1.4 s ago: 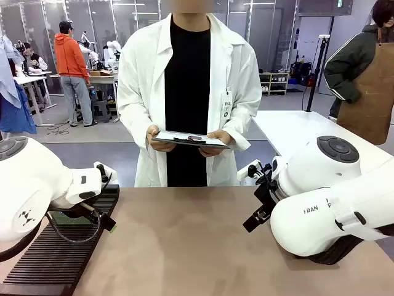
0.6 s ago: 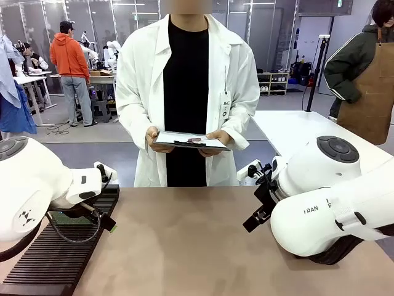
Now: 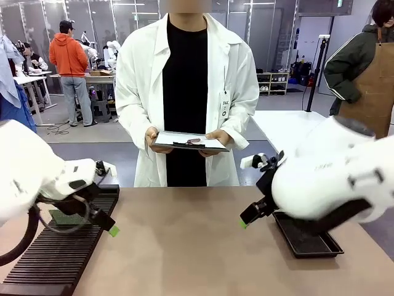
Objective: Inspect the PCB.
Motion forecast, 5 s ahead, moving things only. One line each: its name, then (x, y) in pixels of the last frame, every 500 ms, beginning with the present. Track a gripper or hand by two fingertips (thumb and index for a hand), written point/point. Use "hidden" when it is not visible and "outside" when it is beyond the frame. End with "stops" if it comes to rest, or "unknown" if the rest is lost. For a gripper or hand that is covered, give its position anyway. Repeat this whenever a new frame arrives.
robot's left gripper: (115, 231)/(99, 221) (50, 208)/(54, 215) outside outside outside (43, 188)/(35, 185) (45, 213)/(45, 196) (44, 213)/(45, 196) (48, 207)/(54, 186) (52, 220)/(63, 197) (55, 227)/(65, 205)
robot's right gripper: (265, 212)/(243, 220) (294, 198)/(286, 193) (374, 207)/(388, 192) (384, 226)/outside (388, 225)/outside stops

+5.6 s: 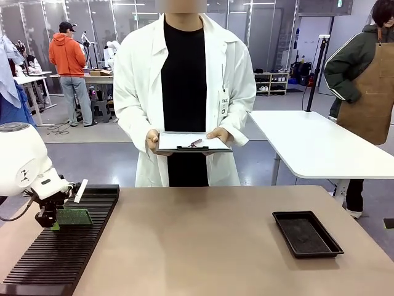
green circuit board: (71, 216) (72, 215) (70, 209) (68, 194) (73, 192) (76, 188) (91, 176) (106, 164) (121, 152) stops
clipboard with white paper: (192, 142) (191, 143) (190, 143) (190, 142) (190, 142) (189, 140) (189, 140) (189, 141) (189, 141) (195, 140) (201, 139)
pink pen: (196, 142) (195, 142) (194, 143) (194, 142) (195, 141) (194, 139) (194, 140) (194, 140) (194, 141) (200, 139) (206, 137)
hand on the left: (156, 138)/(170, 153) (155, 141)/(169, 154) (154, 141)/(169, 154) (154, 141)/(168, 154) (156, 139)/(169, 152) (159, 135)/(169, 150) (159, 135)/(169, 150) (159, 135)/(168, 150) (159, 136)/(168, 150) (164, 136)/(169, 148) (160, 136)/(165, 147)
hand on the right: (207, 136)/(203, 152) (206, 136)/(203, 152) (205, 136)/(202, 152) (205, 136)/(202, 152) (206, 134)/(203, 152) (207, 133)/(203, 150) (206, 133)/(204, 151) (205, 134)/(205, 151) (204, 134)/(206, 151) (211, 133)/(212, 149) (216, 132)/(216, 147)
robot's left gripper: (55, 228)/(62, 213) (58, 224)/(59, 220) (56, 218)/(56, 218) (57, 211)/(57, 211) (66, 212)/(66, 211) (72, 208)/(72, 208) (99, 180)/(99, 181) (123, 158)/(123, 158) (127, 158)/(127, 159) stops

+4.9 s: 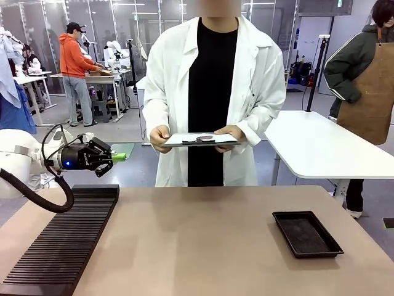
green circuit board: (120, 152) (120, 152) (120, 152) (122, 151) (124, 150) (126, 148) (130, 142) (145, 125) (183, 109) (203, 112) (206, 115)
clipboard with white paper: (200, 139) (205, 139) (210, 140) (210, 141) (205, 142) (200, 142) (199, 142) (201, 141) (200, 137) stops
pink pen: (205, 138) (209, 135) (214, 138) (213, 139) (209, 139) (204, 140) (203, 139) (205, 139) (203, 134) (206, 133) (206, 135)
hand on the left: (167, 136)/(171, 147) (131, 139)/(142, 148) (113, 142)/(123, 149) (111, 143)/(117, 148) (116, 142)/(118, 148) (122, 142)/(119, 148) (130, 136)/(129, 144) (149, 121)/(148, 128) (171, 107)/(174, 112) (188, 108)/(193, 113) (190, 111)/(195, 116)
robot's left gripper: (126, 158)/(127, 159) (126, 158)/(127, 159) (126, 158)/(127, 159) (126, 158)/(127, 159) (127, 158)/(127, 159) (123, 150)/(126, 166) (117, 147)/(120, 168) (111, 144)/(116, 169) (111, 145)/(116, 169) (111, 145)/(116, 169) (88, 139)/(95, 164)

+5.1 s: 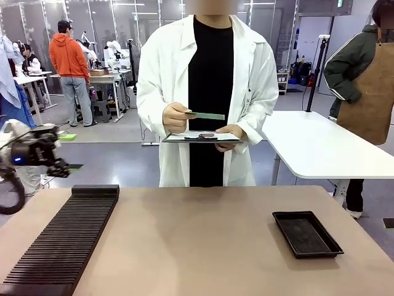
green circuit board: (206, 116) (208, 116) (208, 115) (206, 117) (215, 117) (238, 113) (252, 109) (245, 120) (240, 143) (236, 146) (239, 142)
clipboard with white paper: (203, 137) (207, 139) (208, 138) (208, 139) (214, 139) (228, 141) (233, 146) (225, 148) (217, 150) (215, 152) (220, 150)
pink pen: (206, 135) (210, 137) (211, 137) (211, 137) (217, 137) (231, 139) (238, 143) (230, 146) (222, 148) (220, 150) (224, 148)
hand on the left: (190, 111)/(195, 117) (189, 111)/(198, 117) (190, 107)/(196, 102) (190, 109)/(198, 114) (201, 106)/(208, 112) (227, 101)/(231, 105) (239, 102)/(243, 108) (229, 120)/(232, 128) (224, 140)/(225, 148) (224, 142)/(223, 150) (228, 139)/(227, 147)
hand on the right: (217, 131)/(215, 144) (219, 131)/(218, 146) (220, 131)/(219, 146) (220, 132)/(219, 146) (224, 132)/(223, 146) (234, 133)/(232, 147) (238, 136)/(237, 151) (232, 139)/(231, 154) (227, 140)/(223, 157) (226, 141)/(224, 158) (231, 140)/(229, 157)
robot's left gripper: (75, 141)/(83, 167) outside/(14, 199) outside stops
robot's right gripper: (387, 224)/outside (387, 224)/outside (387, 224)/outside (387, 224)/outside (387, 224)/outside (387, 224)/outside (387, 224)/outside (387, 224)/outside (387, 224)/outside (383, 223)/outside (341, 189)/(348, 161)

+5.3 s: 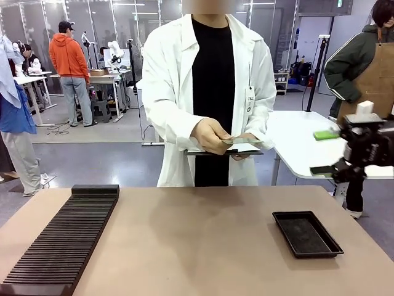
hand on the left: (230, 138)/(230, 145) (232, 138)/(231, 145) (232, 139)/(229, 149) (232, 141)/(228, 151) (231, 139)/(226, 149) (230, 131)/(226, 143) (230, 132)/(226, 144) (230, 132)/(226, 144) (225, 127)/(223, 146) (217, 120)/(220, 148) (209, 116)/(216, 149)
robot's right gripper: (308, 169)/(311, 136) (272, 158)/(272, 123) (250, 158)/(251, 123) (235, 147)/(235, 137) (234, 149)/(234, 139) (233, 146)/(233, 145) stops

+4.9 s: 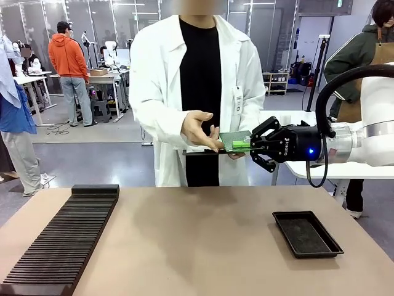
green circuit board: (238, 141) (238, 141) (254, 155) (274, 172) (300, 195) (304, 205) (301, 214) (299, 221) (299, 226) (303, 229) (306, 231)
clipboard with white paper: (220, 150) (216, 148) (211, 146) (206, 142) (214, 140) (218, 137) (214, 139) (212, 138) (218, 139) (225, 141) (229, 142)
pink pen: (224, 147) (221, 146) (214, 143) (207, 138) (206, 118) (213, 118) (198, 119) (199, 118) (205, 118) stops
hand on the left: (212, 115)/(218, 150) (200, 120)/(208, 144) (201, 128)/(209, 140) (204, 136)/(213, 137) (206, 113)/(209, 121) (213, 114)/(214, 124) (199, 114)/(200, 123) (199, 112)/(201, 122) (206, 111)/(207, 121) (206, 111)/(208, 119) (206, 110)/(209, 118)
hand on the right: (231, 138)/(228, 155) (227, 138)/(225, 154) (223, 136)/(223, 150) (220, 134)/(222, 145) (230, 135)/(228, 142) (230, 133)/(228, 141) (224, 133)/(223, 143) (221, 133)/(220, 143) (225, 134)/(223, 144) (231, 135)/(230, 147) (235, 136)/(234, 149)
robot's right gripper: (233, 147)/(233, 146) (233, 147)/(233, 146) (236, 151)/(236, 150) (273, 183)/(273, 182) (298, 206)/(298, 206) (302, 217)/(301, 217) (299, 226)/(298, 225) (297, 231)/(295, 229) (308, 237)/(291, 223) (309, 236)/(291, 222) (315, 234)/(294, 218)

